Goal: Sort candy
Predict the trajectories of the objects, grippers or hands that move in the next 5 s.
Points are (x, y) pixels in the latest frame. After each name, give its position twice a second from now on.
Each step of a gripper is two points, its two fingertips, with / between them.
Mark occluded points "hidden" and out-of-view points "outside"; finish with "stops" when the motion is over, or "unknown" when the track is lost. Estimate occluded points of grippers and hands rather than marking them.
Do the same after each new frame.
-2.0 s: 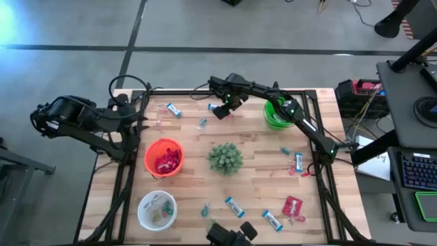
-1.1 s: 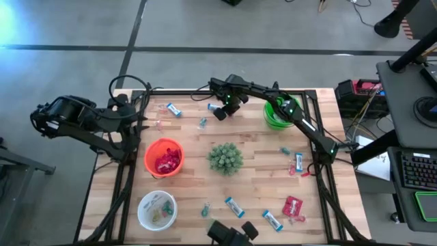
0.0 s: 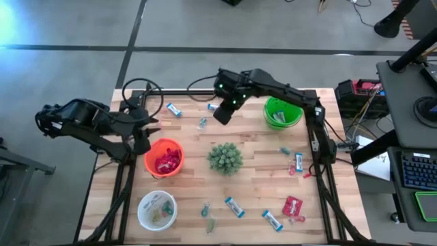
pink wrapped candy: hidden (206, 134) (200, 142) (200, 141) (198, 141) (192, 146) (166, 172) (153, 201) (161, 208) (167, 213) (167, 213)
robot's left gripper: (158, 122)/(160, 128) (167, 128)/(169, 134) (192, 138)/(193, 145) (194, 137)/(196, 145) (196, 139)/(196, 141) (195, 141)/(195, 141) (168, 181)/(168, 181) (148, 198)/(148, 198) (147, 207)/(146, 212) (155, 188)/(154, 195) (146, 170)/(145, 176)
robot's right gripper: (223, 112)/(223, 112) (207, 139)/(207, 139) (198, 147)/(198, 147) (198, 147)/(198, 147) (196, 147)/(196, 147) (195, 150)/(196, 144) (225, 154)/(226, 146) (233, 154)/(235, 147) (238, 154)/(240, 147) (241, 155)/(245, 147) (254, 149)/(259, 144)

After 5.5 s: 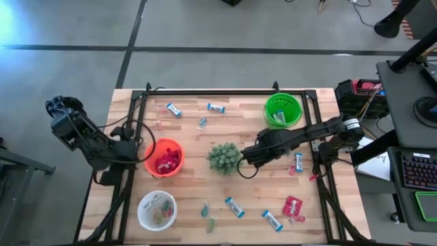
pink wrapped candy: (292, 169) (292, 169) (292, 169) (292, 169) (292, 169) hidden hidden (247, 134) (236, 134) (220, 141) (203, 150)
robot's left gripper: (139, 162)/(137, 168) (132, 156)/(129, 162) (130, 156)/(127, 162) (131, 157)/(128, 163) (132, 158)/(129, 164) (131, 158)/(129, 164) (136, 157)/(135, 163) (151, 146)/(151, 152) (162, 143)/(162, 149) (179, 144)/(180, 151) (192, 150)/(192, 156)
robot's right gripper: (270, 153)/(277, 150) (281, 165)/(288, 163) (288, 165)/(295, 165) (287, 167)/(295, 168) (288, 168)/(293, 169) (285, 168)/(285, 168) (258, 150)/(259, 150) (247, 137)/(247, 137) (232, 135)/(232, 134) (217, 141)/(217, 140) (197, 153)/(197, 153)

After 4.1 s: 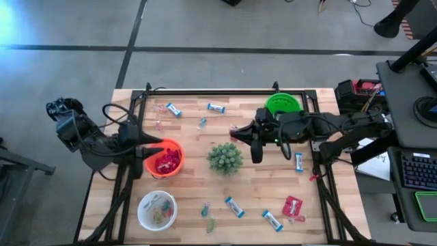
pink wrapped candy: (234, 134) (217, 143) (200, 152) (194, 156) (196, 158) (195, 158) (194, 157) (192, 158) (178, 164) (155, 190) (153, 203)
robot's left gripper: (163, 142)/(165, 148) (182, 145)/(183, 152) (193, 152)/(193, 157) (192, 158)/(191, 163) (190, 159)/(190, 165) (195, 160)/(194, 168) (200, 158)/(199, 164) (199, 161)/(199, 162) (180, 168)/(180, 169) (152, 197)/(152, 197) (143, 201)/(143, 203)
robot's right gripper: (231, 134)/(231, 134) (214, 142)/(214, 141) (193, 154)/(193, 153) (191, 156)/(191, 156) (194, 159)/(194, 158) (193, 158)/(193, 158) (193, 158)/(193, 158) (193, 158)/(193, 158) (202, 159)/(201, 151) (225, 147)/(227, 139) (235, 143)/(237, 137)

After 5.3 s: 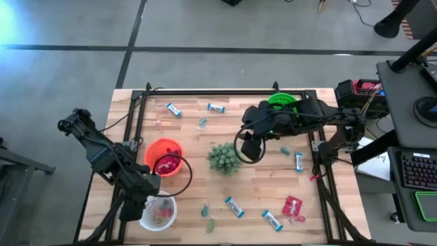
robot's left gripper: (144, 202)/(143, 208) (155, 179)/(155, 185) (151, 154)/(152, 160) (144, 137)/(144, 144) (138, 131)/(138, 137) (134, 127)/(134, 133) (137, 127)/(137, 132) (137, 118)/(138, 124) stops
robot's right gripper: (238, 136)/(241, 129) (237, 120)/(241, 113) (226, 105)/(230, 99) (231, 97)/(234, 94) (245, 105)/(249, 102) (224, 99)/(228, 95) (217, 104)/(221, 99) (218, 103)/(222, 98) (219, 106)/(222, 100) (218, 108)/(222, 103) (219, 109)/(222, 106)

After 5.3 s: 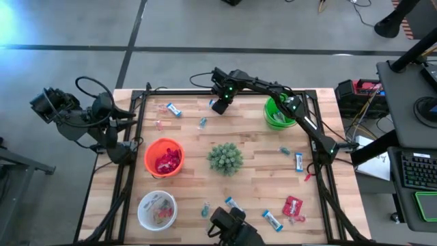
blue and white candy bar: (217, 105) (219, 99) (230, 86) (251, 88) (272, 90) (284, 99) (286, 111) (281, 116) stops
robot's left gripper: (137, 117)/(139, 122) (137, 117)/(139, 123) (137, 112)/(139, 116) (137, 109)/(139, 112) (134, 101)/(136, 104) (137, 109)/(139, 114) (137, 110)/(139, 115) (137, 110)/(139, 116) (126, 89)/(132, 95) (127, 88)/(134, 93) (142, 83)/(151, 85)
robot's right gripper: (221, 107)/(221, 107) (222, 102)/(222, 102) (235, 91)/(235, 91) (264, 77)/(264, 77) (278, 87)/(278, 87) (288, 106)/(288, 106) (291, 109)/(292, 109) (286, 107)/(292, 105) (285, 107)/(292, 104) (285, 108)/(291, 104) (283, 105)/(288, 101)

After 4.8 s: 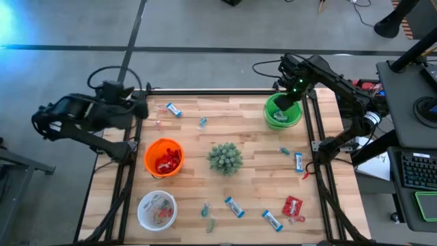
robot's left gripper: (135, 88)/(144, 91) (134, 75)/(143, 77) (149, 78)/(156, 81) (154, 88)/(160, 91) (159, 93)/(164, 97) (156, 102)/(162, 103) (158, 117)/(164, 116) (154, 118)/(161, 117) (155, 124)/(161, 123) (155, 127)/(161, 126) (157, 128)/(158, 128)

